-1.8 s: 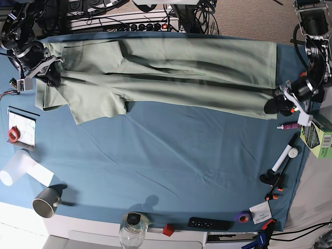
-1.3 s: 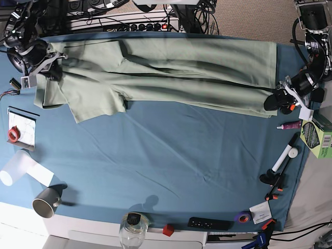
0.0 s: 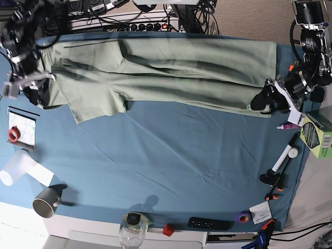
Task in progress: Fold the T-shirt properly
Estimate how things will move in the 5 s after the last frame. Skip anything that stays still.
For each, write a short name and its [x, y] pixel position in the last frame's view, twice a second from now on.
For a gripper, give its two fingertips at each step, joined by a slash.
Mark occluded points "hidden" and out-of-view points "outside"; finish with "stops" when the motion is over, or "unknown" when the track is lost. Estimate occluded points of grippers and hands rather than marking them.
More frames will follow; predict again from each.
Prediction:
robot's left gripper: [262, 115]/[254, 111] [262, 115]/[254, 111] [262, 115]/[254, 111] [262, 114]/[254, 109] [260, 114]/[251, 110] [259, 114]/[250, 110] [261, 114]/[252, 110] [288, 105]/[278, 102] [293, 96]/[280, 97] [288, 92]/[276, 93] [277, 91]/[266, 93]
robot's right gripper: [51, 101]/[43, 100] [82, 116]/[76, 114] [85, 120]/[85, 120] [98, 85]/[98, 85] [140, 57]/[139, 57] [120, 54]/[120, 54] [122, 58]/[112, 62] [84, 94]/[71, 98] stops

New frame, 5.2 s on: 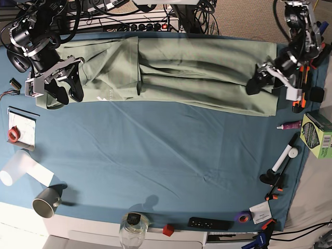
light green T-shirt: [156, 73] [155, 72] [123, 73] [118, 72] [112, 71] [109, 71] stops
robot's left gripper: [260, 93]/[249, 94] [247, 91]/[246, 91] [175, 89]/[174, 88] [117, 84]/[116, 83] [128, 92]/[118, 77] [106, 93]/[96, 77] [124, 108]/[123, 107] [167, 97]/[167, 97] [159, 87]/[158, 86] [129, 58]/[128, 58] [105, 31]/[105, 30]
robot's right gripper: [84, 94]/[71, 97] [83, 92]/[70, 96] [75, 91]/[62, 94] [72, 82]/[59, 84] stops

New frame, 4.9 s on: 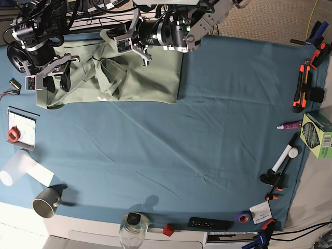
light green T-shirt: [109, 70] [109, 69] [109, 68] [109, 68] [109, 68] [109, 68] [110, 68] [112, 68] [114, 69] [126, 77] [133, 80]
robot's left gripper: [108, 34]/[108, 33] [119, 64]/[119, 64] [143, 75]/[142, 75] [126, 71]/[126, 71] [103, 84]/[103, 83] [97, 81]/[96, 80] [126, 83]/[126, 82] [126, 80]/[126, 80] [130, 86]/[130, 85] [154, 107]/[153, 106] [148, 104]/[144, 100]
robot's right gripper: [71, 84]/[58, 86] [71, 85]/[58, 86] [40, 79]/[28, 75] [43, 74]/[32, 70] [44, 75]/[32, 71] [45, 76]/[33, 72] [31, 88]/[18, 86] [57, 87]/[47, 84] [60, 82]/[59, 82] [63, 85]/[61, 86] [88, 74]/[86, 74]

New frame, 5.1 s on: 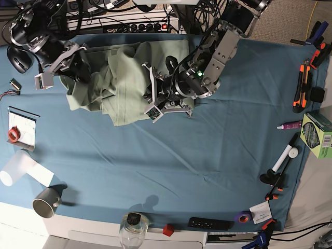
light green T-shirt: [133, 80] [144, 81] [148, 80] [151, 80] [153, 80] [155, 80] stops
robot's left gripper: [148, 104]/[144, 99] [170, 84]/[166, 79] [199, 82]/[194, 77] [200, 83]/[196, 78] [203, 86]/[199, 81] [225, 79]/[220, 75] [238, 67]/[227, 60] [235, 66]/[223, 59] [218, 57]/[206, 51] [199, 50]/[182, 43] [187, 51]/[171, 45]
robot's right gripper: [91, 76]/[89, 77] [142, 90]/[140, 91] [176, 87]/[175, 88] [186, 93]/[184, 94] [201, 85]/[196, 89] [152, 123]/[137, 129] [115, 109]/[103, 110] [128, 108]/[120, 110] [138, 100]/[136, 101] stops

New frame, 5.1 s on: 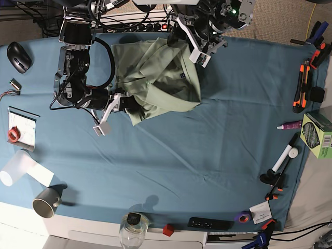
light green T-shirt: [156, 78] [155, 78] [157, 72] [161, 69] [162, 77] [158, 83] [159, 84] [161, 84] stops
robot's left gripper: [187, 53]/[171, 46] [183, 49]/[180, 48] [194, 60]/[192, 59] [196, 84]/[194, 82] [193, 113]/[190, 111] [190, 118]/[188, 117] [178, 121]/[176, 119] [193, 131]/[181, 123] [235, 147]/[222, 141] [224, 116]/[212, 109] [210, 77]/[200, 70]
robot's right gripper: [138, 100]/[136, 101] [134, 100]/[131, 101] [117, 80]/[114, 80] [135, 61]/[133, 62] [138, 51]/[136, 51] [128, 58]/[125, 58] [145, 53]/[142, 54] [149, 50]/[138, 53] [115, 70]/[103, 71] [116, 80]/[106, 81] [135, 91]/[127, 91]

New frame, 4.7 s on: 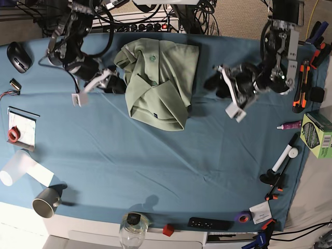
light green T-shirt: [160, 83] [164, 82] [168, 80] [168, 81] [167, 83] [165, 84] [165, 84] [165, 84] [162, 84] [159, 84] [159, 84]
robot's left gripper: [216, 98]/[206, 91] [208, 70]/[199, 64] [199, 60]/[191, 53] [200, 59]/[194, 54] [204, 64]/[198, 61] [224, 73]/[213, 66] [202, 66]/[191, 58] [191, 55]/[189, 54] [192, 55]/[191, 54] [192, 55]/[191, 54] [209, 67]/[199, 61]
robot's right gripper: [126, 85]/[117, 85] [151, 87]/[143, 89] [152, 90]/[148, 91] [147, 92]/[145, 93] [145, 95]/[143, 95] [143, 96]/[141, 96] [143, 96]/[141, 96] [143, 96]/[141, 96] [134, 97]/[132, 97] [133, 98]/[130, 98] [108, 109]/[100, 110]

